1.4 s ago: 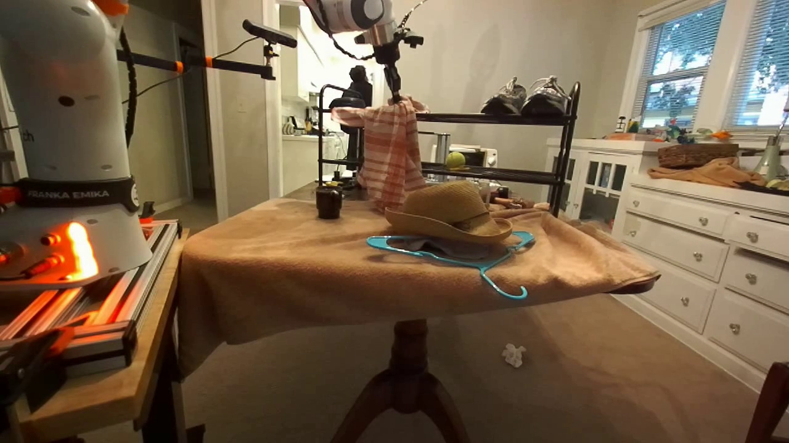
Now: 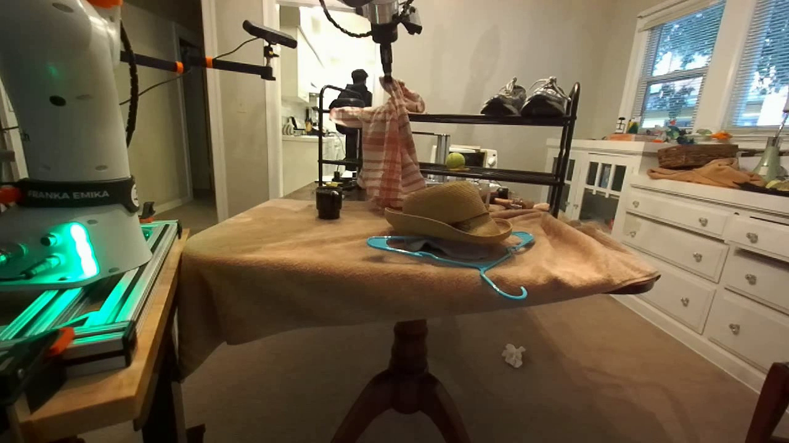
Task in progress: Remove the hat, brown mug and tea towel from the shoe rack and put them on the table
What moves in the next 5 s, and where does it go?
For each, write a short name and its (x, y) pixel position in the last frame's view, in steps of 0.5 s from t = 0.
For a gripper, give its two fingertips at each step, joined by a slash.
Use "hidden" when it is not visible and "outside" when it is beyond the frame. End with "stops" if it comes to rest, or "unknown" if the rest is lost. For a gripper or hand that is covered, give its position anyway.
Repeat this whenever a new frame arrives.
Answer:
gripper: (388, 82)/(388, 82) (387, 67)/(387, 68) (400, 63)/(400, 64) (416, 53)/(415, 54) (424, 49)/(423, 50) (417, 67)/(416, 68) (414, 69)/(413, 70) (422, 71)/(421, 72) (445, 78)/(444, 79) stops

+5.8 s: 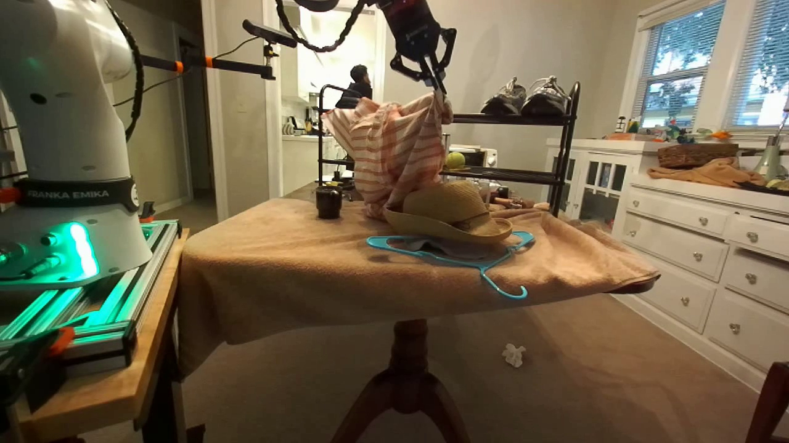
pink striped tea towel: (393, 149) (400, 164) (408, 173) (407, 179) (399, 183) (390, 185) (387, 189) (386, 194) stops
gripper: (444, 96)/(442, 97) (447, 96)/(445, 97) (448, 96)/(446, 97) (434, 111)/(432, 112) (395, 136)/(394, 137) (360, 136)/(358, 136) (356, 145)/(355, 145) (354, 166)/(353, 167) (353, 183)/(348, 184) (381, 144)/(362, 154) (372, 85)/(351, 92)

